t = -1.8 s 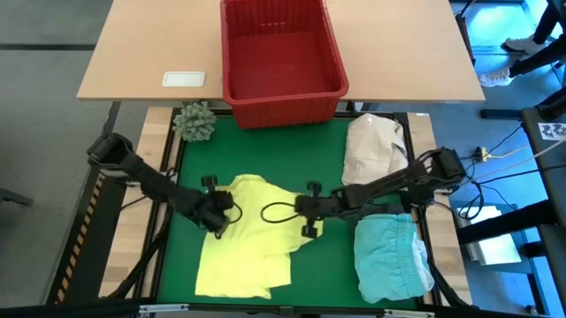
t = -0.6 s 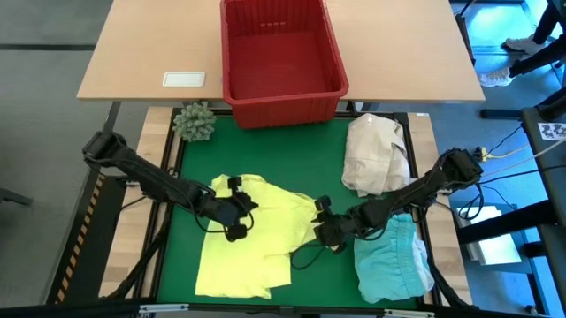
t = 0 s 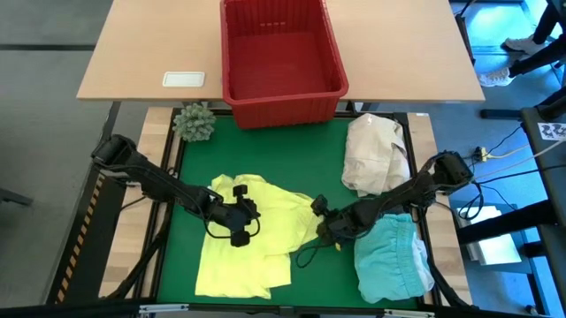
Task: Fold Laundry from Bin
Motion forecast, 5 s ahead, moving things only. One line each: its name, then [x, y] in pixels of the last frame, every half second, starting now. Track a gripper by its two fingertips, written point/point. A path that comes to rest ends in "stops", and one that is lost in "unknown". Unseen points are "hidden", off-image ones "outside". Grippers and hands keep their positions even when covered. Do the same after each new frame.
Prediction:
robot's left gripper: [260, 216]/[260, 216] [263, 220]/[263, 220] [260, 228]/[260, 228] [257, 236]/[257, 236] [257, 243]/[257, 243] [260, 239]/[260, 239] [261, 235]/[261, 235] [267, 238]/[267, 238] [265, 233]/[265, 233] [252, 228]/[252, 228] [248, 232]/[248, 232]
robot's right gripper: [325, 223]/[314, 211] [306, 212]/[302, 206] [287, 208]/[287, 208] [262, 208]/[262, 208] [250, 205]/[249, 202] [252, 203]/[247, 191] [248, 204]/[244, 191] [249, 206]/[244, 194] [259, 206]/[254, 194] [271, 204]/[266, 192] [274, 211]/[268, 200]

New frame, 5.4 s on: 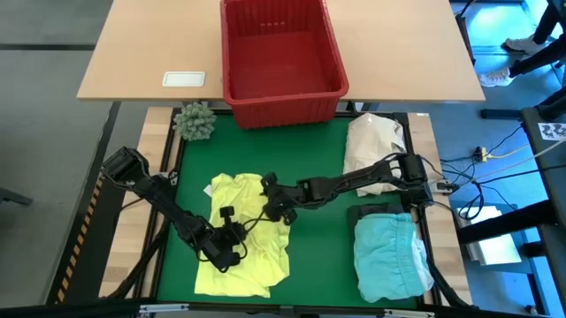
robot's left gripper: [248, 233]/[248, 233] [252, 234]/[252, 234] [259, 225]/[259, 225] [261, 228]/[261, 228] [250, 232]/[250, 232] [236, 233]/[236, 233] [232, 220]/[232, 220] [243, 226]/[243, 226] [244, 228]/[244, 228] [246, 223]/[246, 223] [245, 222]/[245, 222]
robot's right gripper: [267, 205]/[262, 194] [262, 183]/[259, 171] [277, 199]/[273, 188] [264, 197]/[262, 184] [264, 174]/[266, 162] [268, 193]/[267, 180] [271, 200]/[269, 188] [272, 226]/[267, 216] [262, 208]/[262, 206] [271, 210]/[270, 209] [266, 207]/[265, 205]

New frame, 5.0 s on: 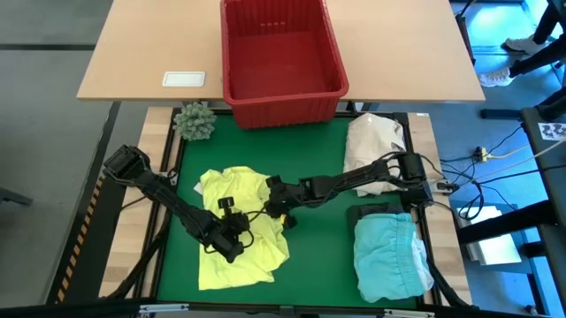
robot's left gripper: [245, 222]/[245, 222] [247, 225]/[247, 225] [248, 222]/[248, 222] [251, 204]/[251, 204] [236, 187]/[236, 187] [247, 207]/[247, 209] [252, 196]/[254, 205] [254, 196]/[255, 199] [251, 191]/[251, 192] stops
robot's right gripper: [266, 207]/[265, 205] [255, 197]/[255, 196] [253, 178]/[253, 178] [250, 179]/[250, 179] [255, 181]/[255, 181] [254, 178]/[254, 178] [263, 190]/[263, 190] [269, 229]/[269, 228] [272, 228]/[272, 228] [261, 228]/[261, 227] [263, 229]/[263, 229]

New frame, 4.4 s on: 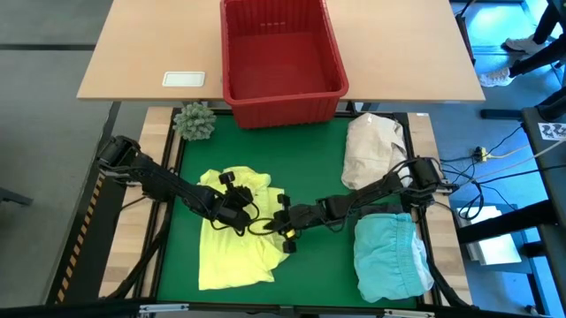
robot's left gripper: [250, 193]/[250, 193] [250, 194]/[251, 194] [244, 191]/[244, 192] [226, 181]/[226, 182] [221, 178]/[225, 186] [223, 212]/[223, 222] [218, 270]/[213, 280] [201, 280]/[196, 291] [194, 272]/[190, 283] [209, 273]/[204, 290] [226, 265]/[221, 284]
robot's right gripper: [264, 228]/[264, 227] [263, 229]/[263, 229] [264, 229]/[264, 229] [264, 230]/[264, 230] [264, 229]/[264, 229] [262, 236]/[261, 231] [276, 268]/[270, 253] [285, 265]/[276, 248] [279, 266]/[271, 249] stops

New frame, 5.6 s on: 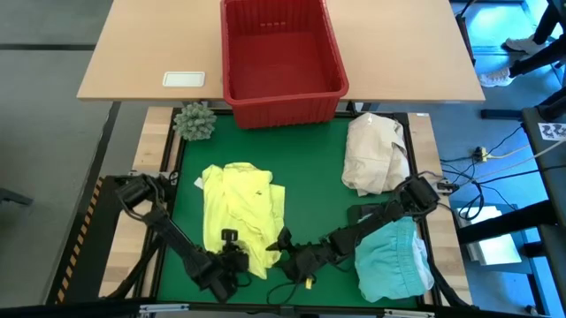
yellow t-shirt: [242, 222] [243, 222] [247, 220] [249, 220] [246, 222] [242, 225] [239, 224] [241, 218] [246, 212] stops
robot's left gripper: [243, 250]/[243, 254] [243, 254]/[243, 254] [259, 253]/[259, 254] [253, 260]/[253, 261] [240, 277]/[240, 278] [229, 272]/[229, 273] [219, 235]/[219, 236] [223, 207]/[223, 208] [228, 188]/[227, 196] [227, 196]/[226, 204] [229, 200]/[229, 208]
robot's right gripper: [274, 266]/[266, 250] [279, 273]/[272, 257] [277, 273]/[271, 256] [281, 256]/[277, 244] [277, 260]/[277, 260] [267, 249]/[267, 249] [260, 218]/[260, 218] [268, 200]/[268, 200] [272, 198]/[272, 198] [269, 192]/[269, 183] [257, 198]/[258, 185]

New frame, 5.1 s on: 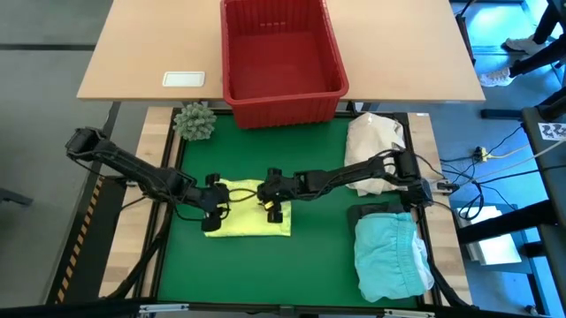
robot's left gripper: [231, 202]/[230, 210] [228, 210]/[228, 218] [232, 208]/[231, 217] [243, 228]/[241, 237] [246, 225]/[244, 239] [249, 220]/[247, 233] [250, 219]/[249, 232] [254, 211]/[254, 220] [250, 218]/[250, 219] stops
robot's right gripper: [258, 202]/[259, 192] [263, 204]/[263, 202] [262, 197]/[262, 195] [266, 208]/[266, 207] [271, 210]/[271, 210] [273, 196]/[273, 196] [271, 196]/[271, 195] [271, 210]/[271, 209] [280, 189]/[280, 188] [282, 224]/[281, 218] [272, 248]/[272, 222]

